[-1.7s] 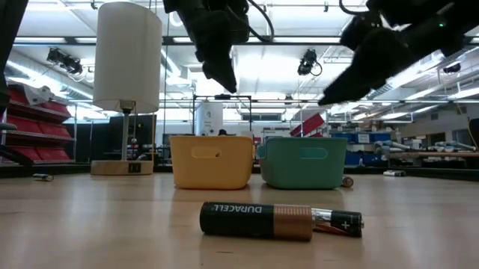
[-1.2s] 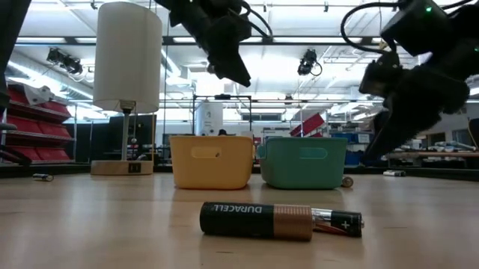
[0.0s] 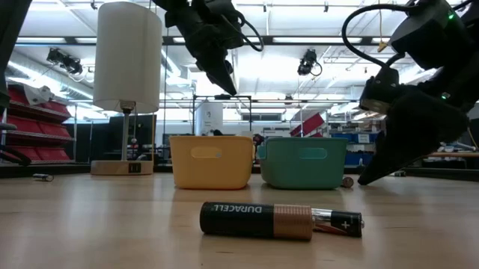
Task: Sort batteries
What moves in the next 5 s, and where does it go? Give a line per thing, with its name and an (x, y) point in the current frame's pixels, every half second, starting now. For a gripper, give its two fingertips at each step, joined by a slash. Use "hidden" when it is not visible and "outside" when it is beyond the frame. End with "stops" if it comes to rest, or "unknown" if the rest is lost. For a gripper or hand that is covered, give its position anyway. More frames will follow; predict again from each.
copper and black battery: (347, 182) (347, 181) (347, 181) (345, 169) (336, 111) (266, 93) (245, 103) (237, 105) hidden hidden hidden
robot's left gripper: (235, 95)/(232, 90) (237, 94)/(234, 89) (236, 94)/(234, 89) (239, 89)/(237, 81) (245, 86)/(244, 78) (241, 80)/(242, 71) (224, 54)/(225, 46) (213, 62)/(214, 54) (185, 82)/(180, 74) (173, 136)/(164, 130) (161, 162)/(150, 156)
robot's right gripper: (364, 180)/(361, 183) (351, 191)/(341, 182) (346, 196)/(339, 190) (352, 176)/(350, 177) (332, 103)/(334, 112) (263, 88)/(263, 95) (238, 91)/(238, 103) (228, 85)/(228, 99) (249, 74)/(253, 87) (281, 78)/(283, 88) (285, 83)/(287, 93)

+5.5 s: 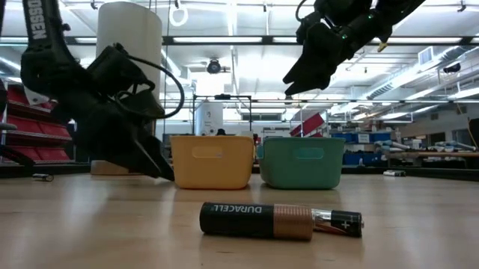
yellow bin: (213, 162) (213, 162) (213, 162) (214, 162) (219, 162) (230, 162) (234, 162) stops
green bin: (302, 163) (302, 163) (302, 163) (302, 163) (304, 163) (310, 163) stops
small dark battery: hidden hidden hidden hidden hidden hidden (209, 106) (255, 101) (290, 102) hidden hidden
robot's left gripper: (176, 182)/(158, 178) (187, 189)/(172, 189) (188, 190)/(173, 195) (186, 190)/(175, 196) (187, 190)/(181, 193) (195, 173)/(193, 170) (207, 111)/(205, 105) (262, 98)/(264, 94) (306, 102)/(313, 92) (298, 92)/(312, 76) (304, 48)/(320, 25)
robot's right gripper: (285, 82)/(287, 93) (289, 86)/(290, 96) (289, 87)/(291, 97) (289, 87)/(291, 96) (289, 87)/(291, 96) (289, 87)/(291, 96) (289, 86)/(290, 95) (305, 102)/(305, 108) (368, 125)/(359, 131) (380, 126)/(368, 133) (438, 133)/(420, 145)

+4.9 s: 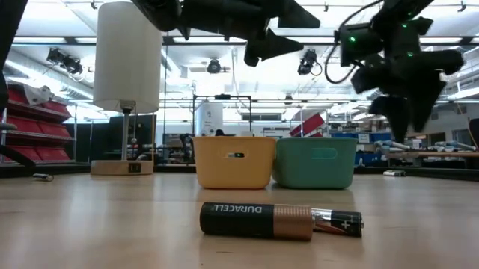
copper and black battery: hidden hidden hidden hidden hidden hidden hidden hidden hidden (257, 102) (231, 153)
silver and black battery: hidden hidden hidden hidden hidden (476, 185) (459, 185) (450, 185) (444, 185) stops
robot's left gripper: (304, 46)/(320, 24) (304, 51)/(320, 27) (304, 51)/(320, 29) (297, 58)/(313, 40) (297, 58)/(313, 41) (297, 58)/(313, 41) (297, 56)/(313, 40) (291, 57)/(304, 45) (262, 53)/(271, 45) (220, 60)/(228, 52) (198, 69)/(207, 61)
robot's right gripper: (421, 131)/(403, 140) (435, 133)/(442, 140) (455, 148)/(469, 146) outside outside outside outside (450, 161)/(450, 161) (318, 102)/(318, 104) (255, 98)/(255, 101) (231, 99)/(232, 106)

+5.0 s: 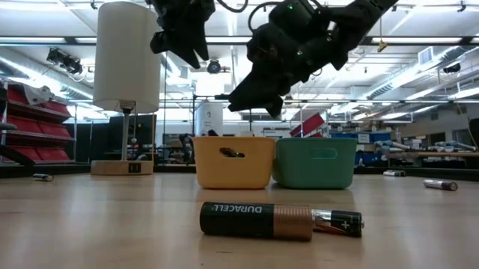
silver and black battery: (43, 177) (43, 177) (43, 177) (43, 177) (43, 177) (44, 177) (51, 175) (58, 174) (168, 129) (279, 84) hidden
robot's left gripper: (198, 69)/(207, 61) (160, 83)/(167, 77) (46, 142)/(40, 140) (11, 155)/outside (39, 161)/(31, 164) (51, 174)/(34, 181) (43, 181)/(31, 183) (52, 176)/(50, 177) (164, 117)/(164, 116) (280, 85)/(281, 82) (296, 120)/(301, 112)
robot's right gripper: (231, 99)/(232, 106) (245, 93)/(246, 105) (257, 62)/(256, 73) (266, 81)/(266, 90) (269, 86)/(269, 95) (268, 85)/(269, 95) (268, 84)/(269, 94) (268, 84)/(269, 91) (292, 108)/(293, 113) (331, 128)/(334, 128) (344, 128)/(348, 127)

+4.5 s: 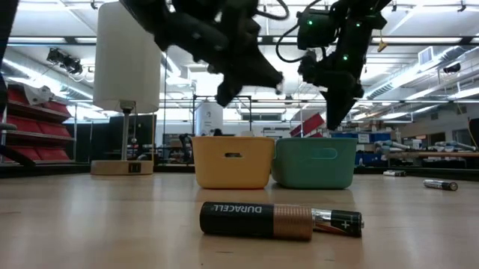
robot's left gripper: (280, 85)/(281, 82) (296, 120)/(301, 112) (307, 93)/(315, 80) (308, 90)/(316, 77) (308, 91)/(316, 77) (308, 91)/(316, 77) (306, 92)/(314, 78) (307, 92)/(314, 78) (307, 92)/(314, 77) (300, 101)/(307, 88) (300, 100)/(307, 86)
robot's right gripper: (331, 128)/(334, 128) (344, 128)/(348, 127) (348, 134)/(354, 131) (379, 149)/(386, 146) (383, 163)/(388, 160) (381, 169)/(387, 167) (379, 166)/(387, 163) (376, 167)/(385, 166) (372, 163)/(381, 163) (357, 164)/(362, 163) (384, 160)/(385, 160)

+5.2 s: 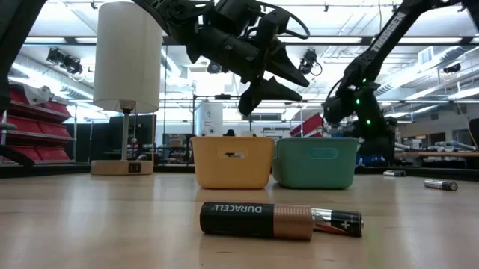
silver and black battery: (394, 173) (391, 173) (404, 176) (421, 178) (445, 182) (466, 185) (477, 187) hidden hidden hidden hidden
copper and black battery: (396, 173) (392, 173) (400, 173) (411, 174) (424, 176) (421, 176) (315, 106) (270, 106) (246, 109) hidden hidden
robot's left gripper: (302, 99)/(309, 85) (304, 97)/(312, 82) (303, 99)/(311, 84) (306, 91)/(313, 77) (306, 90)/(314, 77) (306, 91)/(313, 77) (276, 78)/(283, 66) (250, 61)/(257, 51) (244, 62)/(251, 53) (244, 63)/(251, 54) (235, 75)/(241, 68)
robot's right gripper: (392, 162)/(392, 162) (390, 171)/(390, 171) (368, 157)/(368, 157) (400, 159)/(398, 157) (440, 180)/(429, 176) (426, 178)/(425, 177) (318, 112)/(319, 113) (253, 88)/(253, 90) (243, 107)/(242, 112) (263, 92)/(265, 103) (318, 88)/(318, 94)

